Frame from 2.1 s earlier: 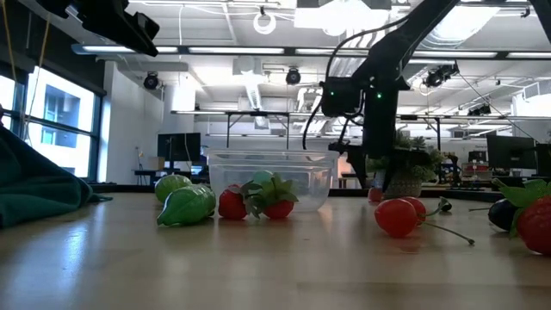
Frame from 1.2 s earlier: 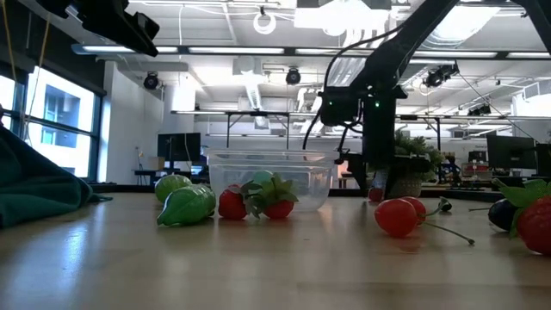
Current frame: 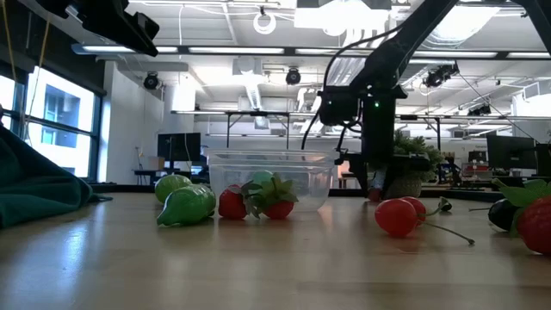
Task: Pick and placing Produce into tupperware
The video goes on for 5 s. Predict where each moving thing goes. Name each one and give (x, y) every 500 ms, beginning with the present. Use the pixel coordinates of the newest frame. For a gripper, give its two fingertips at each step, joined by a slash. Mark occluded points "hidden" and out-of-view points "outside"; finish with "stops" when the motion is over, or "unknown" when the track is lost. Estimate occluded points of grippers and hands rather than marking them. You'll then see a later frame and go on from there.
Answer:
small red berry: (375, 195) (352, 193) (335, 160) (317, 127) (300, 102) (285, 117) (274, 152) (269, 171) hidden hidden hidden
robot's right gripper: (368, 198)/(381, 200) (343, 197)/(356, 199) (328, 195)/(341, 198) (318, 163)/(329, 167) (291, 91)/(299, 102) (281, 126)/(288, 134) (274, 161)/(279, 164) (264, 170)/(270, 175) (263, 180)/(269, 184) (255, 145)/(265, 151) (306, 63)/(318, 69)

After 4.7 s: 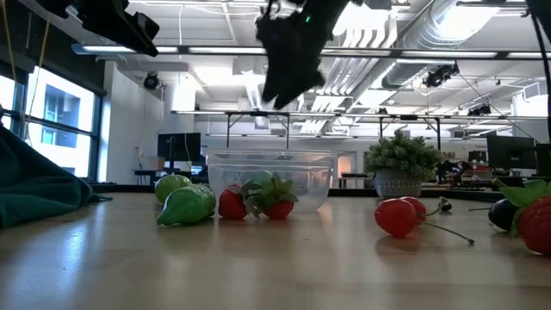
robot's right gripper: (266, 102)/(276, 109) (338, 57)/(352, 62) (407, 26)/(426, 33) outside outside outside outside outside outside outside outside

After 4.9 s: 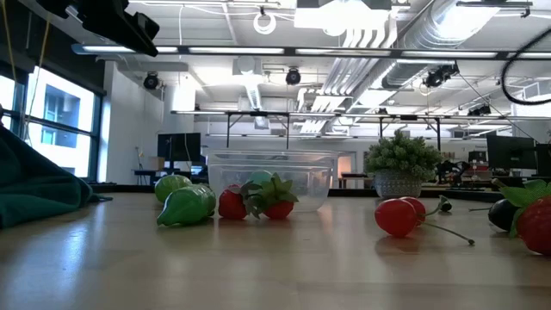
small red berry: hidden (528, 83) (378, 55) (298, 77) hidden hidden hidden hidden hidden hidden hidden
robot's right gripper: outside outside (361, 54)/(364, 72) (282, 96)/(288, 103) (259, 168)/(266, 172) (262, 181)/(269, 185) (256, 175)/(264, 181) (261, 57)/(271, 69) (340, 34)/(353, 48) (491, 39)/(517, 67) (537, 128)/outside

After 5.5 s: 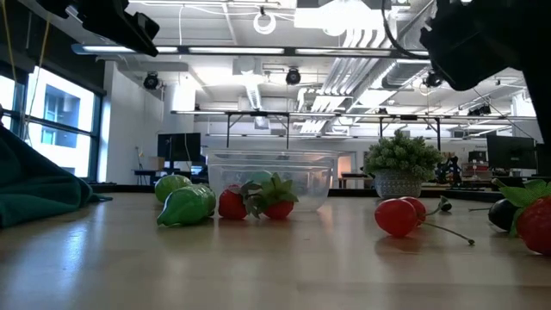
leafy red strawberry: (538, 220) (538, 220) (538, 220) (538, 220) (538, 220) (536, 218) (494, 180) (334, 49) (267, 63) (278, 121) (289, 179)
robot's right gripper: outside (539, 163)/outside (525, 227)/outside (531, 230)/outside (540, 234)/outside (540, 234)/outside (512, 198)/(531, 217) (295, 26)/(308, 47) (258, 83)/(269, 92) (259, 165)/(271, 170) (262, 178)/(273, 182)

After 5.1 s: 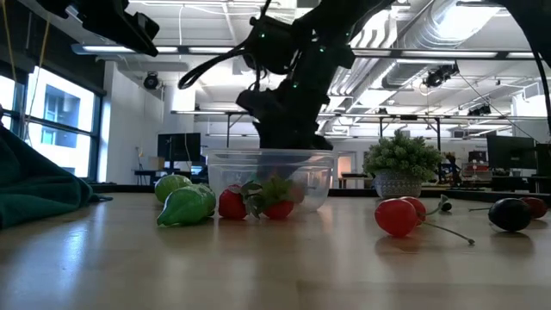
dark red cherry: (530, 208) (530, 208) (530, 208) (530, 208) (530, 208) (530, 208) (530, 208) (530, 208) (528, 207) (522, 203) (516, 199)
robot's right gripper: (261, 180)/(272, 185) (252, 175)/(271, 183) (271, 92)/(290, 102) (380, 64)/(397, 70) (479, 90)/(491, 106) (548, 156)/(541, 165) (534, 196)/(523, 197) (542, 216)/(528, 215) (547, 222)/(535, 221) (543, 226)/(535, 225) (515, 213)/(512, 213)

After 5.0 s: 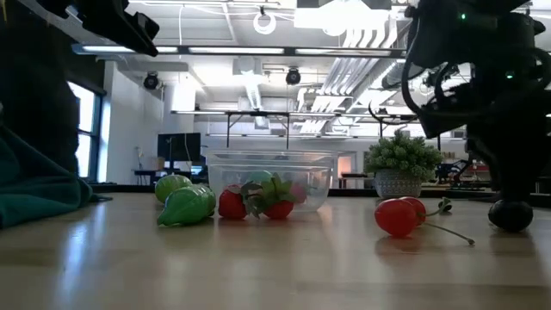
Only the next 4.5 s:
dark red cherry: (516, 199) (372, 71) (300, 110) (278, 162) hidden hidden hidden hidden hidden hidden
robot's right gripper: (515, 213)/(512, 213) (361, 73)/(362, 77) (279, 112)/(282, 115) (273, 173)/(276, 175) (274, 174)/(280, 177) (264, 149)/(272, 153) (296, 82)/(305, 86) (374, 102)/(381, 110) (433, 173)/(443, 178) (439, 192)/(450, 197)

